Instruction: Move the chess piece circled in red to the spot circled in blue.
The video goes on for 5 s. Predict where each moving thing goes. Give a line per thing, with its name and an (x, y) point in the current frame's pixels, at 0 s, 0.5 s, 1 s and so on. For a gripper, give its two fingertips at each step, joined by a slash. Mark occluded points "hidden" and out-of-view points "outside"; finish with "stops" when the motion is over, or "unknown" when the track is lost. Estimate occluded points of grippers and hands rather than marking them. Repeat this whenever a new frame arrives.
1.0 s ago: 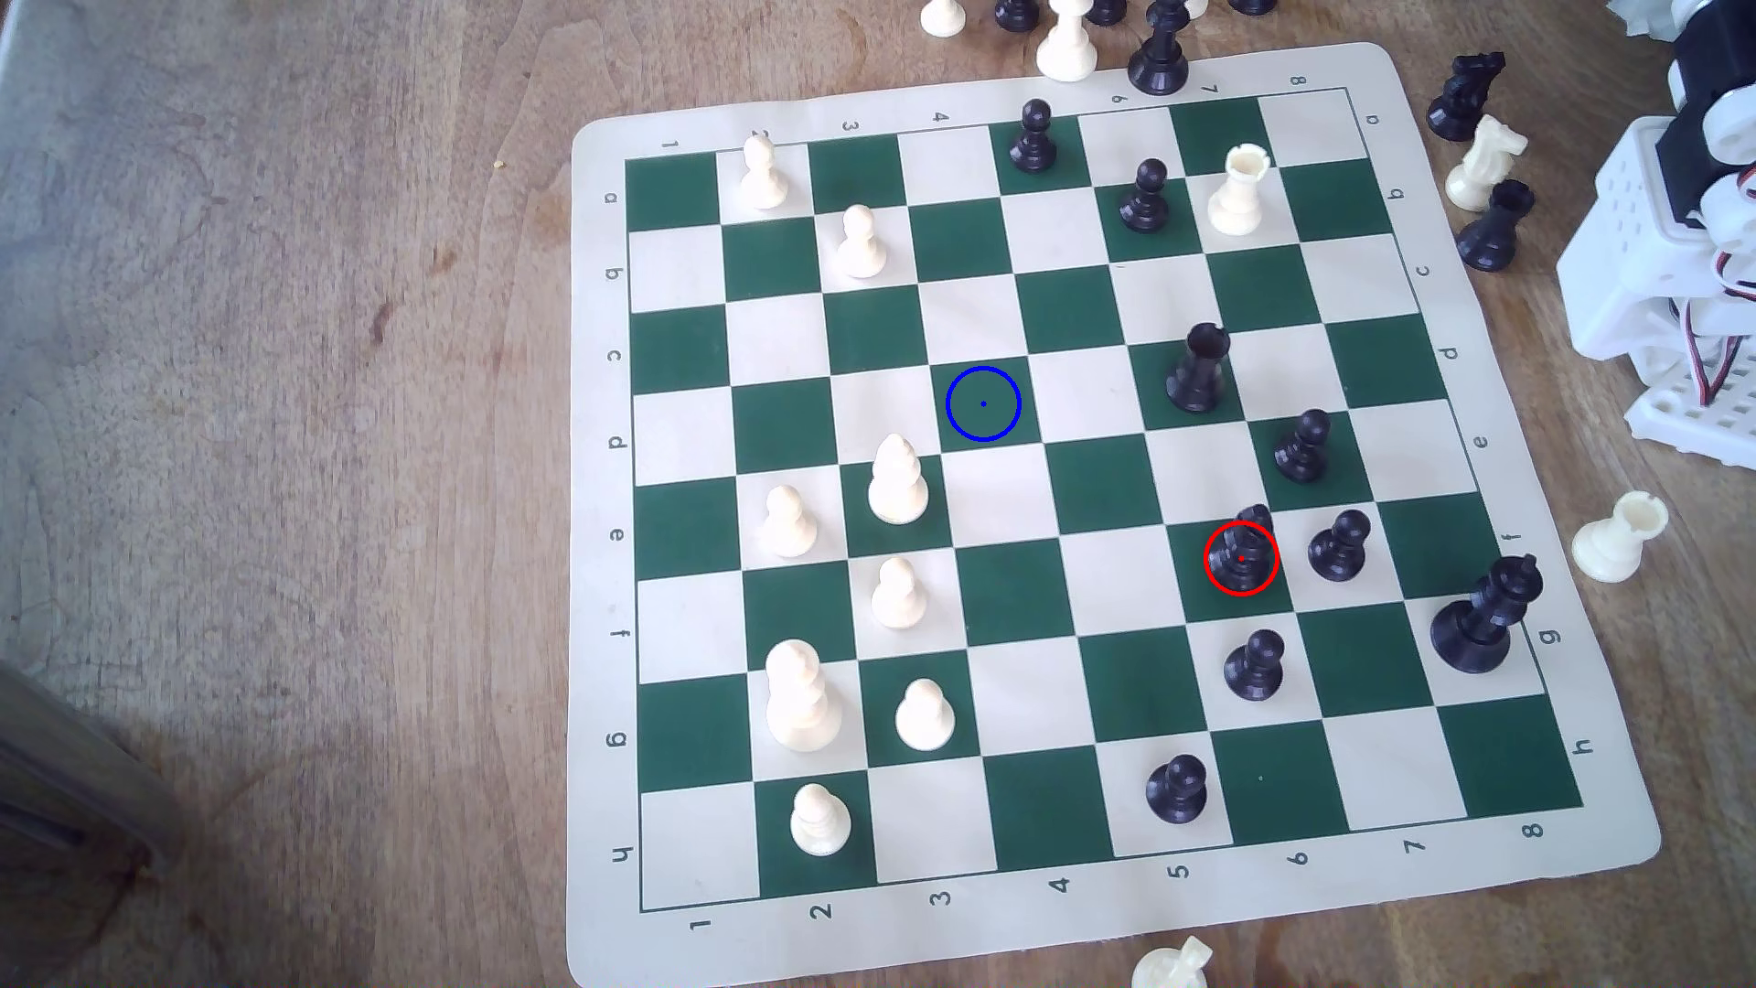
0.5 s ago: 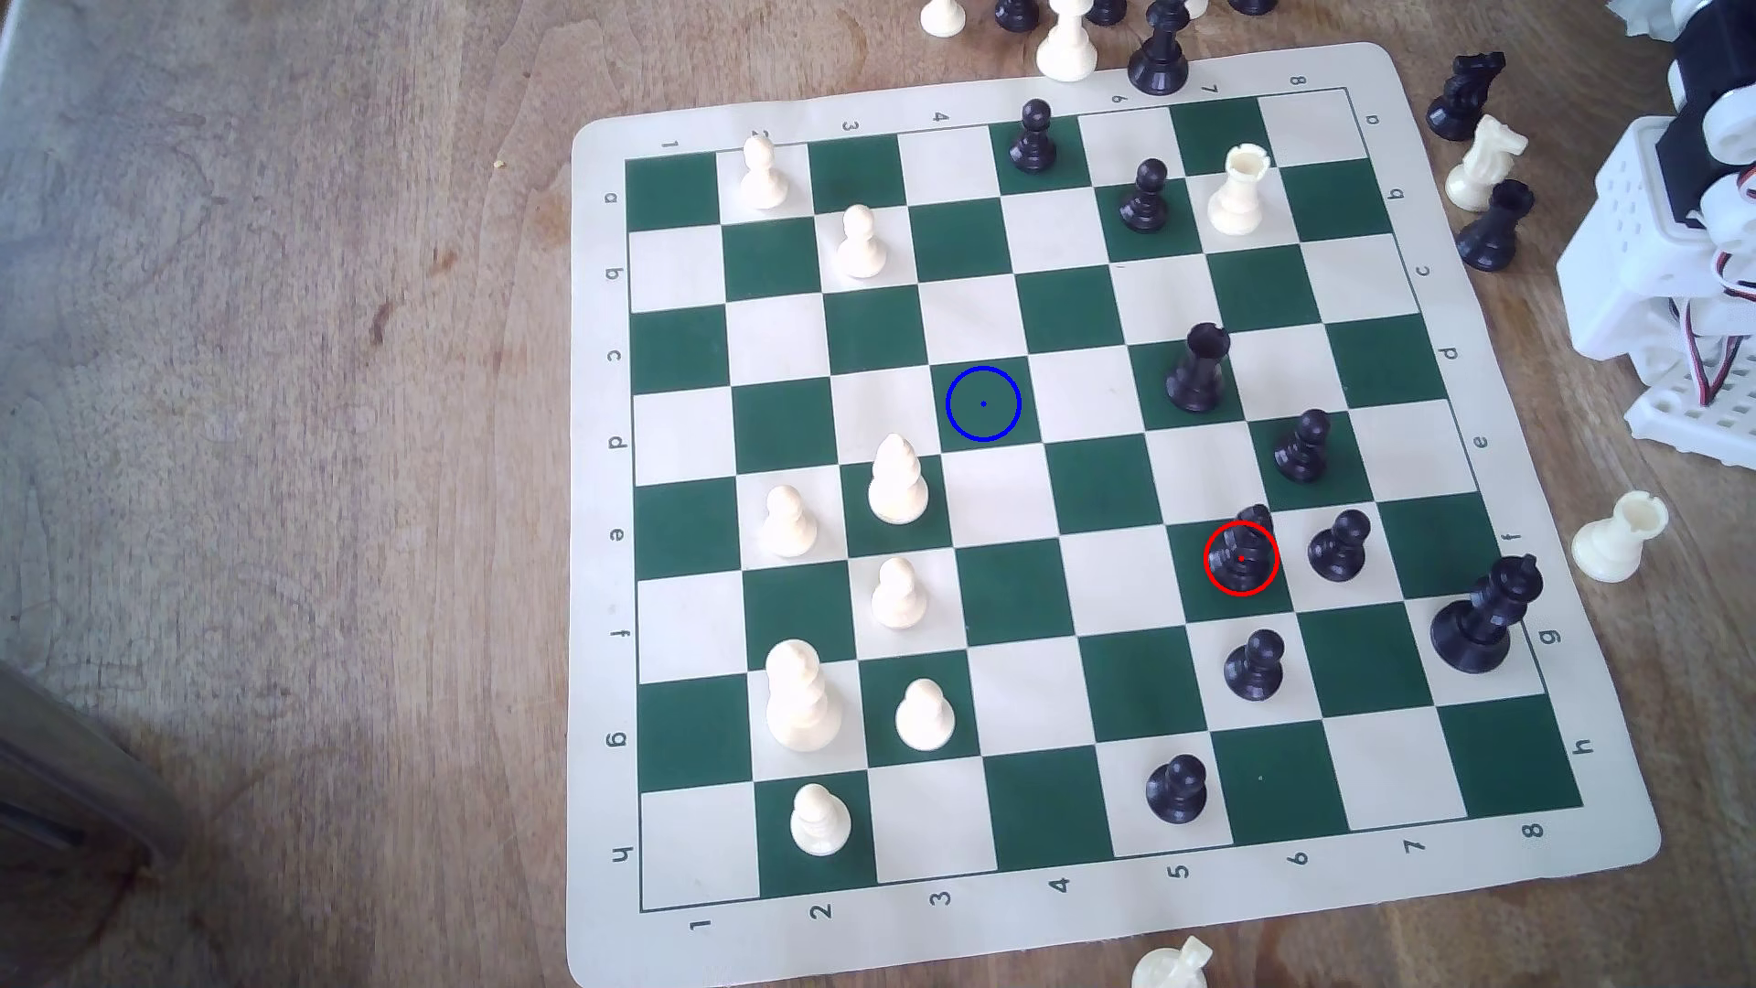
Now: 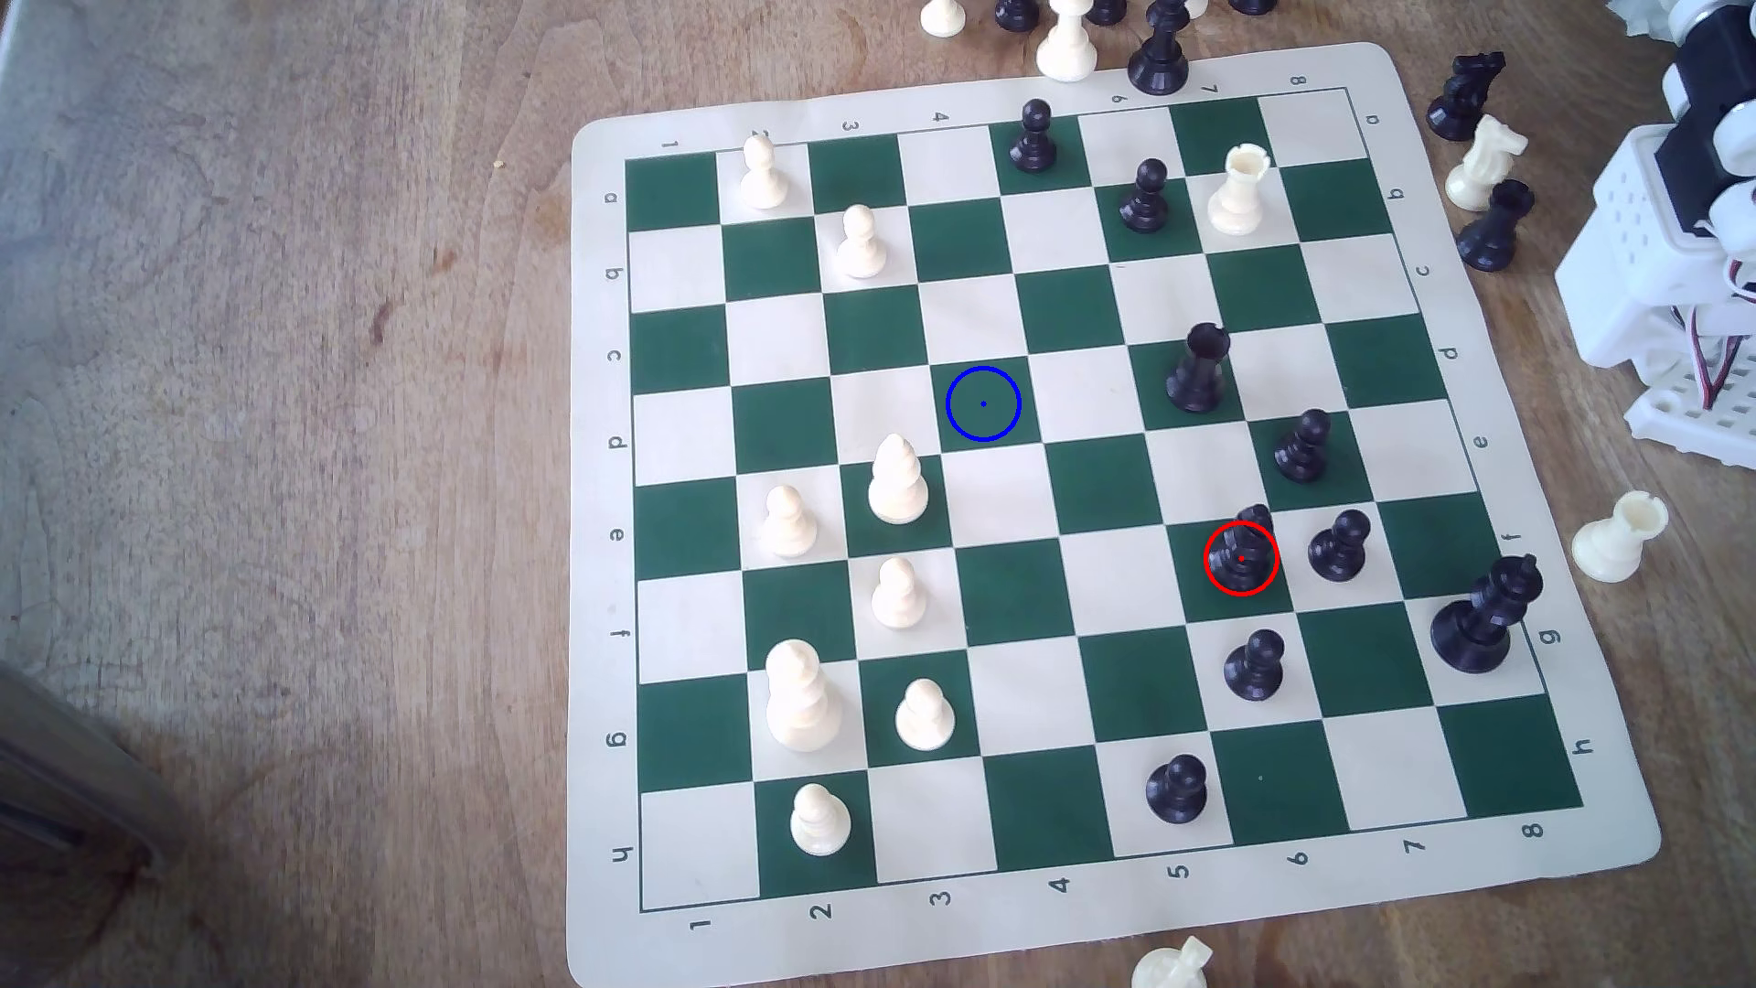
black chess bishop: (1243, 549) (1243, 549) (1243, 549) (1243, 549) (1243, 549) (1243, 549) (1243, 549) (1243, 549) (1243, 549) (1243, 545) (1202, 509)
gripper: outside outside (1228, 295)/(1229, 295) (1260, 510)/(1287, 544) (1241, 496)/(1283, 551) (1240, 490)/(1276, 539) (1226, 508)/(1260, 556) (1227, 515)/(1257, 558) (1223, 517)/(1251, 558) (1230, 521)/(1242, 538) (1214, 512)/(1225, 530)

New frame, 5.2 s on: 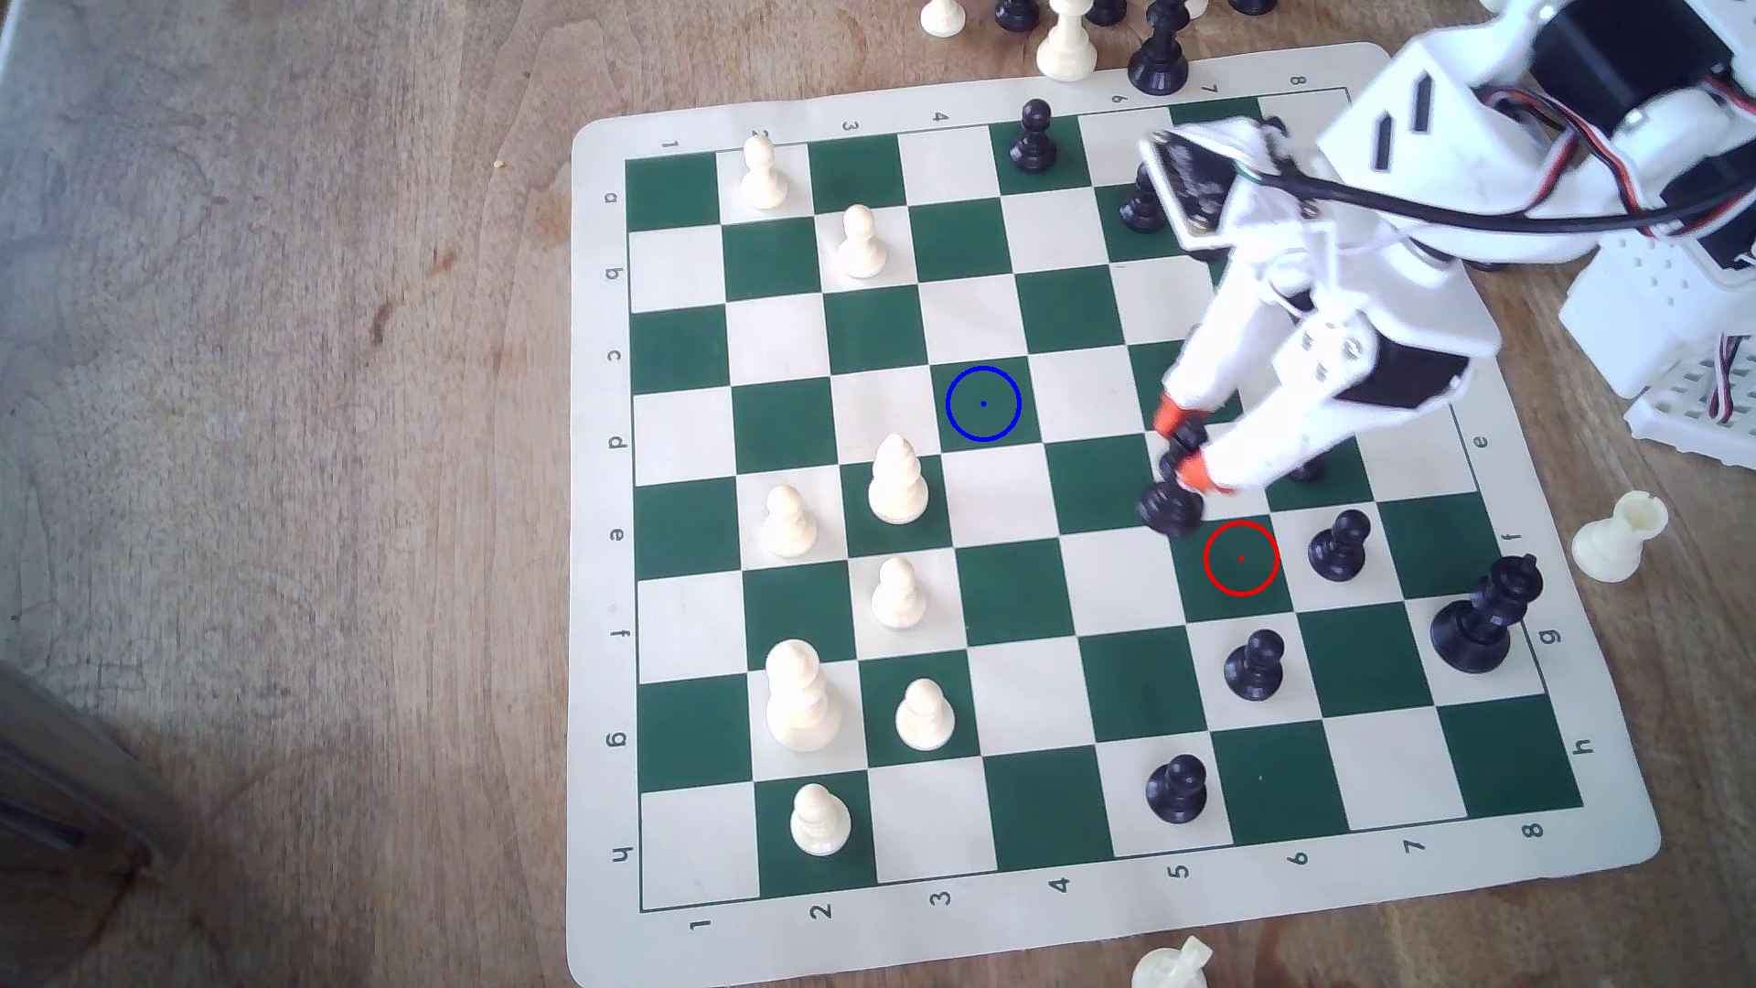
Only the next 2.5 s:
black chess bishop: (1174, 486) (1077, 429) (995, 384) stops
gripper: (1167, 454)/(1177, 473) (987, 324)/(991, 342) (985, 359)/(989, 376) (960, 350)/(965, 368) (962, 358)/(967, 376) (975, 372)/(988, 417)

